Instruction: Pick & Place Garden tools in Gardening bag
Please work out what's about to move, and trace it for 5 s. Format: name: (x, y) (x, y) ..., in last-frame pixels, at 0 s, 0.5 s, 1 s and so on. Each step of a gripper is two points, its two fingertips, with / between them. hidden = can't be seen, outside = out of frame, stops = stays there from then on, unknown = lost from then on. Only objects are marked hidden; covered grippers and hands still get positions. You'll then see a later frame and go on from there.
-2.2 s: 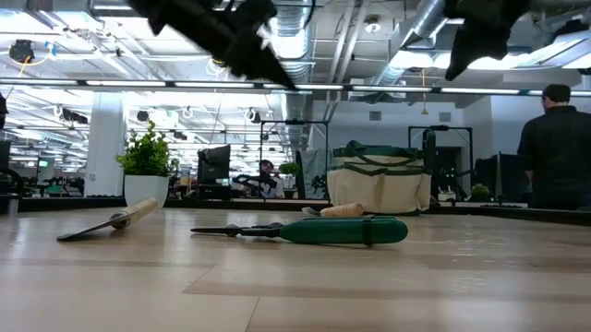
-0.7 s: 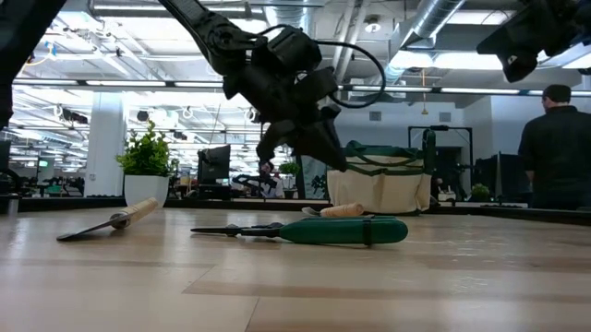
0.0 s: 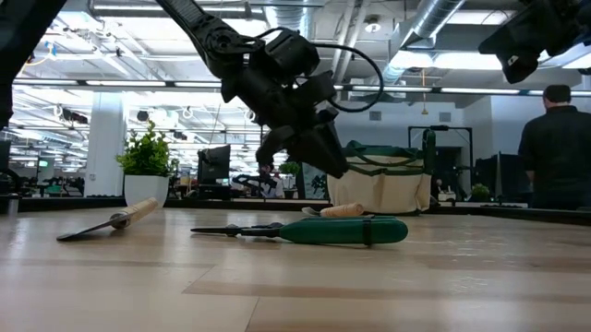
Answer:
wooden-handled narrow trowel: (333, 211) (333, 212) (333, 212) (332, 212) (330, 212) (328, 199) (326, 135) (327, 103) (329, 79) (331, 55) (340, 51)
robot's left gripper: (345, 169)/(340, 174) (341, 188)/(333, 196) (342, 203)/(336, 209) (344, 222)/(340, 227) (334, 231)/(332, 232) (335, 224)/(334, 224) (337, 151)/(337, 151) (344, 31)/(345, 31) (355, 3)/(355, 0) (364, 21)/(364, 18) (355, 16)/(356, 13)
robot's right gripper: (479, 49)/(479, 49) (476, 47)/(476, 47) (461, 60)/(461, 60) (459, 60)/(459, 60) (459, 59)/(459, 59) (459, 59)/(459, 59) (459, 59)/(459, 59) (459, 59)/(459, 59) (424, 35)/(424, 35) (387, 59)/(387, 59) (403, 72)/(403, 72)

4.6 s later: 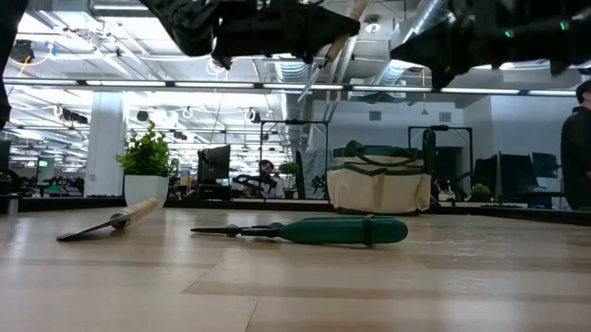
wooden-handled narrow trowel: (331, 50) (342, 51) (353, 52) (354, 55) (353, 60) (350, 62) (349, 60) (349, 60) (364, 58) (381, 55) (372, 103)
robot's left gripper: (358, 27)/(358, 25) (358, 17)/(359, 14) (374, 17)/(375, 14) (373, 18)/(375, 15) (371, 35)/(373, 33) (370, 36)/(372, 33) (370, 38)/(374, 33) (367, 40)/(376, 30) (351, 23)/(363, 8) (312, 20)/(315, 15) (297, 28)/(297, 28)
robot's right gripper: (390, 55)/(390, 55) (400, 74)/(400, 74) (368, 89)/(368, 89) (339, 85)/(344, 97) (340, 78)/(345, 89) (344, 81)/(344, 82) (344, 83)/(344, 83) (344, 83)/(344, 83) (351, 84)/(351, 84) (387, 74)/(387, 74) (383, 119)/(383, 119)

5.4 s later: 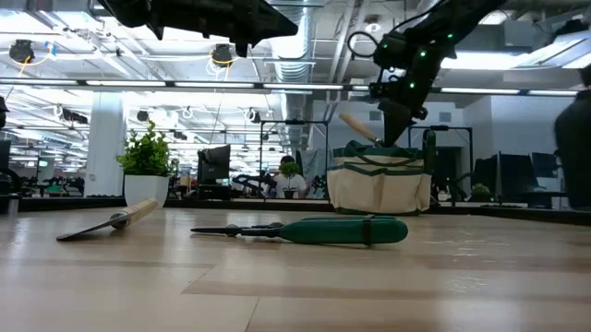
robot's left gripper: (297, 29)/(297, 29) (297, 28)/(297, 28) (297, 28)/(297, 28) (293, 26)/(293, 26) (232, 13)/(232, 13) (222, 13)/(222, 13) (220, 7)/(220, 7) (205, 11)/(204, 11) (166, 93)/(166, 93) (91, 111)/(90, 111) (87, 214)/(87, 214)
robot's right gripper: (387, 145)/(387, 145) (398, 159)/(398, 159) (394, 155)/(395, 154) (377, 105)/(377, 105) (373, 56)/(373, 56) (383, 42)/(383, 42) (398, 30)/(398, 30) (417, 8)/(417, 8) (420, 6)/(420, 6) (419, 10)/(419, 10) (407, 25)/(407, 25)

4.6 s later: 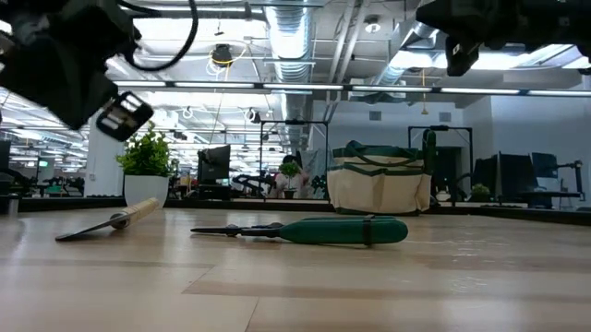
wooden-handled wide trowel: (113, 219) (122, 222) (185, 217) (228, 215) (231, 216) (231, 216) (230, 216) (229, 216) (222, 214) (210, 212) (206, 212)
green-handled pruning shears: (307, 231) (307, 231) (315, 231) stops
robot's left gripper: (80, 125)/(80, 124) (88, 229)/(88, 229) (194, 226)/(194, 226) (244, 202)/(244, 202) (250, 160)/(250, 161) (212, 185)/(207, 189) (213, 202)/(197, 220) (224, 205)/(213, 218) (227, 209)/(218, 219) (224, 214)/(222, 215) (232, 206)/(232, 206)
robot's right gripper: (416, 14)/(416, 14) (408, 24)/(408, 24) (408, 27)/(408, 27) (408, 29)/(408, 29) (408, 35)/(408, 35) stops

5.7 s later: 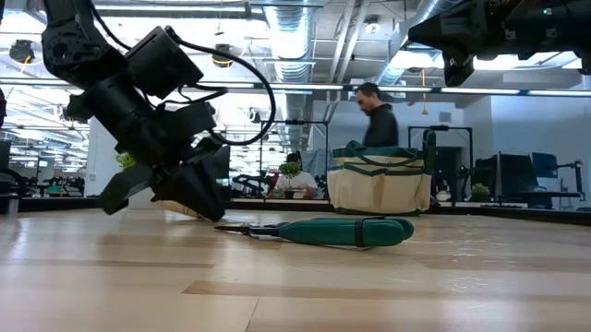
wooden-handled wide trowel: (203, 212) (201, 212) (199, 211) (199, 211) (199, 211) (200, 211) (202, 209) (208, 206) (232, 188) (269, 133) (293, 95)
robot's left gripper: (221, 216)/(219, 218) (219, 215)/(213, 221) (209, 208)/(203, 216) (206, 207)/(202, 215) (211, 206)/(203, 220) (213, 208)/(207, 219) (216, 213)/(213, 218) (218, 212)/(218, 213) (251, 186)/(251, 186) (278, 119)/(278, 119) (300, 63)/(300, 63)
robot's right gripper: (408, 34)/(408, 34) (408, 36)/(408, 36) (408, 40)/(408, 40) (408, 40)/(408, 40) (408, 40)/(408, 40) (408, 40)/(408, 40) (408, 40)/(408, 40) (408, 40)/(408, 40) (410, 51)/(410, 51) (407, 69)/(407, 69) (391, 75)/(391, 75)

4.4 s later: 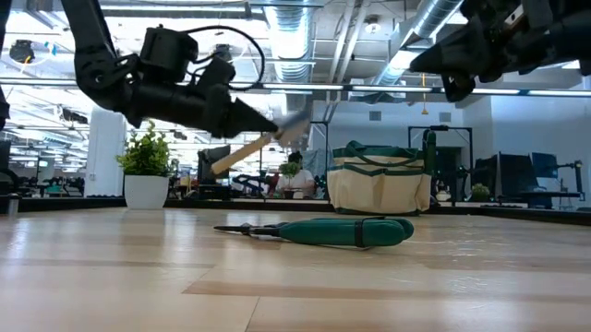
wooden-handled wide trowel: (264, 141) (289, 103) (309, 98) (327, 91) (329, 89) (329, 89) (334, 87) (334, 87) (341, 88) (344, 102) (337, 114)
robot's left gripper: (277, 131)/(277, 131) (296, 70)/(296, 70) (317, 79)/(317, 79) (336, 70)/(336, 70) (333, 71)/(333, 71) (335, 72)/(335, 72) (341, 68)/(341, 68) (341, 68)/(341, 67) (337, 82)/(336, 78) (332, 112)/(330, 106) (307, 78)/(305, 73)
robot's right gripper: (409, 65)/(409, 65) (393, 81)/(393, 81) (390, 58)/(390, 58) (360, 80)/(360, 80) (357, 66)/(355, 74) (356, 53)/(353, 66) (354, 48)/(353, 53) (354, 50)/(354, 51) (352, 54)/(352, 54) (349, 73)/(349, 73) (340, 87)/(340, 87)

